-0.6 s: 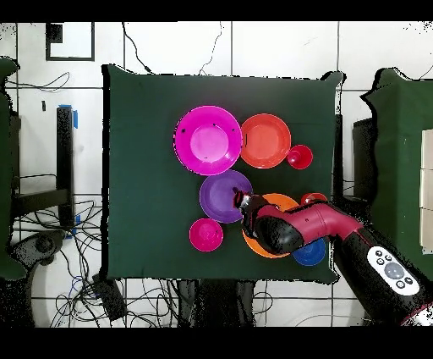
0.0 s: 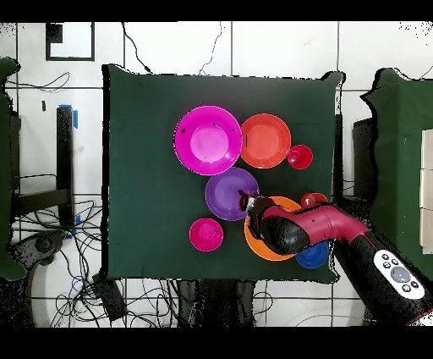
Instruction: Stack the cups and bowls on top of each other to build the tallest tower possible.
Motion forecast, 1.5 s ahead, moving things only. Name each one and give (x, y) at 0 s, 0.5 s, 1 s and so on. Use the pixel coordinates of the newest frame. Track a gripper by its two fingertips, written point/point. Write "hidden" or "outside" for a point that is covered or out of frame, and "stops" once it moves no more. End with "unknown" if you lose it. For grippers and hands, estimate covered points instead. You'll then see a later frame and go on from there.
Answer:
purple bowl: (232, 194) (242, 192) stops
gripper: (245, 192)/(255, 194) (252, 196)/(263, 197) (254, 194)/(266, 196) (270, 186)/(282, 188)

